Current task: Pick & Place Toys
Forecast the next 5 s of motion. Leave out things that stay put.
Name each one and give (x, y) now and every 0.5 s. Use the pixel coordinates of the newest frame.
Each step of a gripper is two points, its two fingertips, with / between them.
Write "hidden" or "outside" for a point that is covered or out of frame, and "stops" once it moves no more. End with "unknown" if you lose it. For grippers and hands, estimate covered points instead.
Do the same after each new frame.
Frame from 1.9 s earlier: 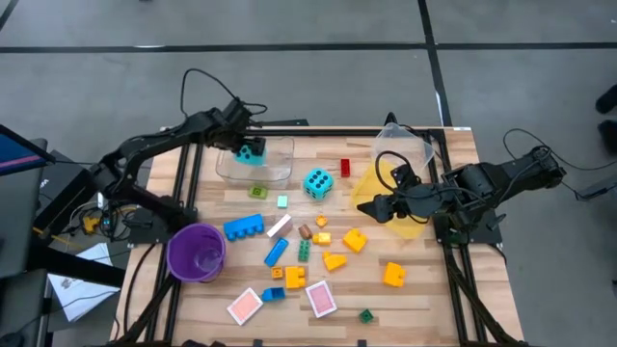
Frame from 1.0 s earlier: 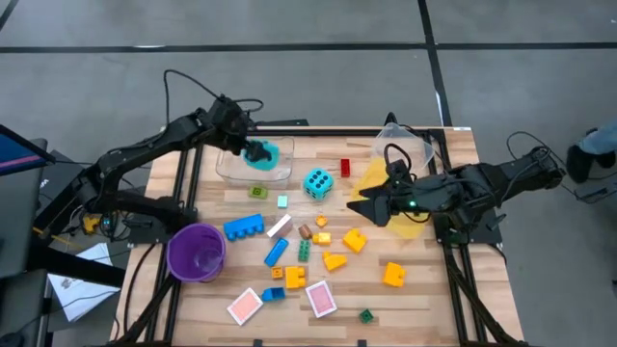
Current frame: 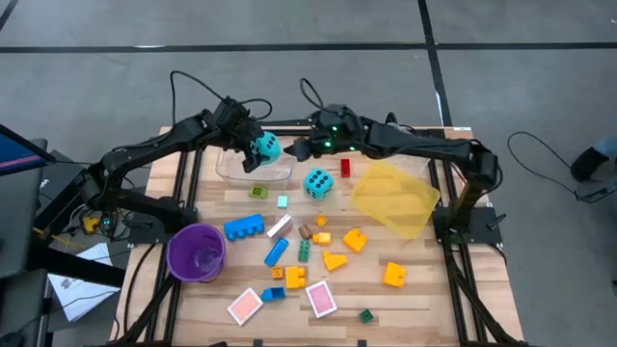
large turquoise die: (266, 148) (266, 148) (267, 152) (267, 152) (267, 152) (268, 154) (272, 159) (275, 157) stops
robot's left gripper: (262, 136)/(269, 158) (263, 136)/(270, 158) (267, 141)/(271, 164) (264, 142)/(269, 165) (266, 140)/(271, 164) (267, 140)/(272, 164) (268, 143)/(272, 167) (260, 134)/(268, 158) (247, 128)/(263, 145) (238, 122)/(252, 130) (243, 128)/(254, 134)
robot's right gripper: (282, 150)/(288, 148) (270, 144)/(270, 144) (263, 151)/(263, 151) (268, 153)/(268, 153) (265, 150)/(265, 150) (269, 152)/(269, 152) (272, 155)/(272, 155) (276, 147)/(276, 147) (314, 154)/(314, 154) (317, 179)/(327, 168) (312, 187)/(329, 173)

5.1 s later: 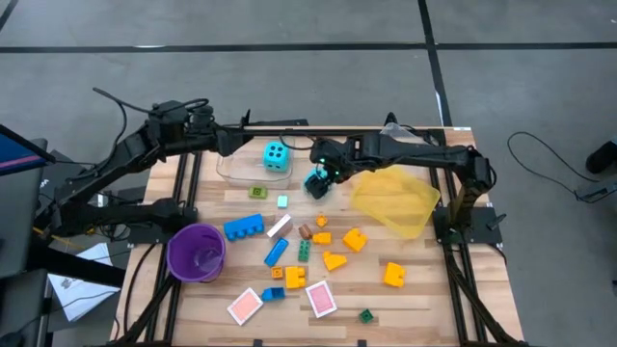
large turquoise die: (318, 184) (319, 184) (319, 184) (316, 185) (313, 187) (311, 187) (312, 188) (308, 202) (309, 207) (315, 199) (321, 191)
robot's left gripper: (244, 130)/(254, 136) (250, 129)/(255, 134) (251, 126)/(254, 129) (251, 126)/(254, 128) (251, 126)/(254, 128) (251, 126)/(254, 128) (251, 126)/(254, 128) (251, 126)/(254, 129) (253, 131)/(253, 134) (253, 131)/(253, 134) (258, 144)/(254, 151)
robot's right gripper: (312, 184)/(329, 170) (312, 187)/(326, 171) (312, 182)/(327, 167) (311, 191)/(325, 176) (310, 199)/(323, 184) (309, 198)/(321, 184) (312, 199)/(321, 190) (316, 205)/(317, 204) (317, 203)/(317, 203) (313, 197)/(313, 197) (318, 193)/(320, 191)

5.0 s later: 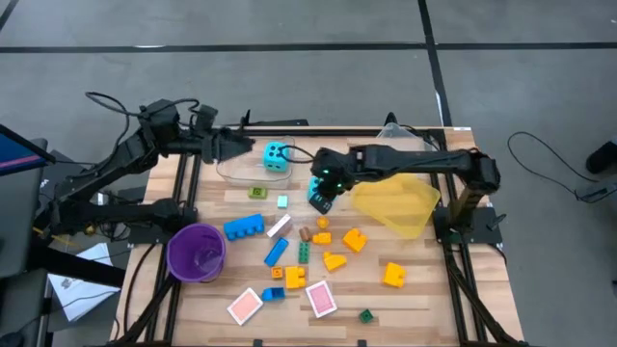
large turquoise die: (321, 191) (321, 191) (321, 191) (321, 191) (321, 191) (319, 192) (318, 193) (321, 170) (262, 139) (251, 151) (245, 158)
robot's left gripper: (258, 144)/(254, 151) (295, 148)/(295, 170) (336, 166)/(329, 194) (335, 179)/(328, 202) (327, 174)/(321, 197) (324, 178)/(319, 200) (319, 184)/(315, 204) (318, 158)/(321, 180) (251, 137)/(268, 149) (234, 157)/(254, 160) (236, 156)/(256, 159)
robot's right gripper: (318, 193)/(320, 191) (353, 163)/(367, 152) (379, 159)/(393, 148) (379, 163)/(393, 151) (380, 164)/(395, 152) (380, 164)/(395, 152) (380, 164)/(395, 152) (380, 163)/(395, 151) (380, 161)/(395, 150) stops

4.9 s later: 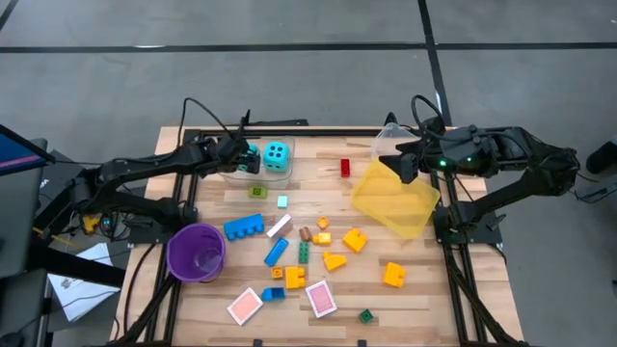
robot's left gripper: (236, 156)/(255, 160) (235, 156)/(256, 160) (233, 156)/(254, 159) (230, 148)/(251, 152) (229, 144)/(250, 151) (244, 142)/(262, 149) (267, 136)/(265, 155) (256, 122)/(256, 140) (274, 192)/(274, 212) (273, 231)/(278, 249) (263, 226)/(275, 239)
robot's right gripper: (380, 157)/(395, 147) (380, 157)/(396, 147) (380, 158)/(395, 147) (380, 158)/(395, 147) (380, 158)/(396, 147) (380, 158)/(396, 148) (380, 158)/(396, 148) (380, 161)/(396, 149) (380, 162)/(396, 150) (380, 169)/(394, 156) (380, 173)/(394, 159)

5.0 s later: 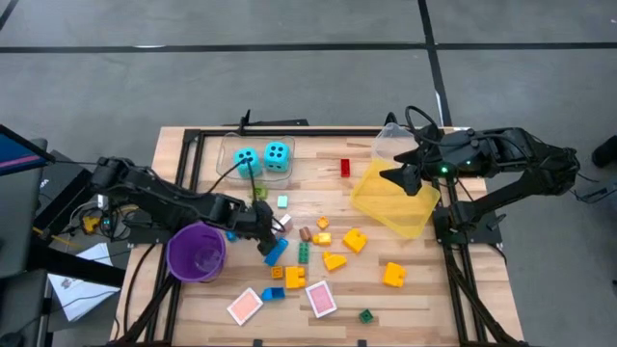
pink deck of cards: (280, 227) (280, 227) (280, 227) (280, 227) (280, 226) (287, 220) (289, 224) (291, 227) (293, 229) (294, 221) (295, 217)
robot's left gripper: (263, 226)/(275, 239) (264, 226)/(275, 240) (263, 229)/(275, 241) (268, 233)/(270, 236) (269, 233)/(271, 235) (272, 224)/(273, 227) (274, 226)/(275, 229) (276, 228)/(276, 231) (282, 231)/(282, 235) (286, 226)/(286, 230) (287, 222)/(287, 226)
robot's right gripper: (380, 173)/(394, 159) (380, 173)/(393, 158) (380, 173)/(393, 158) (380, 173)/(393, 158) (381, 174)/(394, 158) (367, 196)/(375, 173) (323, 209)/(325, 185) (295, 219)/(291, 194) (295, 232)/(289, 210) (295, 230)/(291, 209) (294, 226)/(292, 209)

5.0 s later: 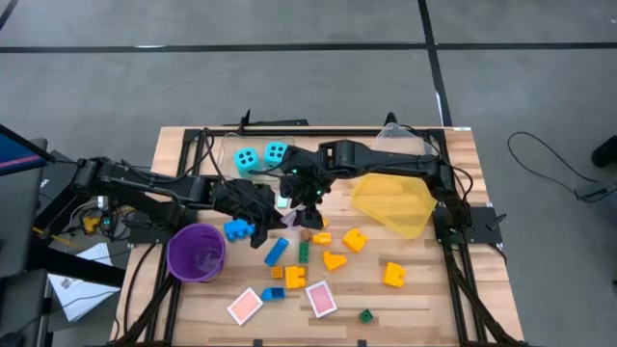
pink deck of cards: (295, 217) (295, 217) (295, 217) (296, 217) (310, 191) (348, 143) (387, 116) (392, 143) (398, 149) (401, 152) (402, 152)
robot's left gripper: (287, 222)/(287, 226) (287, 223)/(287, 226) (287, 222)/(287, 226) (283, 218)/(284, 230) (272, 212)/(273, 230) (272, 207)/(274, 225) (271, 195)/(276, 213) (269, 188)/(277, 204) (275, 185)/(282, 200) (275, 192)/(283, 205) (276, 195)/(283, 208)
robot's right gripper: (294, 226)/(292, 209) (295, 225)/(293, 210) (294, 218)/(293, 214) (295, 217)/(294, 214) (308, 193)/(308, 189) (348, 136)/(350, 133) (397, 108)/(401, 106) (412, 134)/(416, 135) (414, 144)/(418, 145) (416, 149)/(419, 151) (416, 148)/(419, 150)

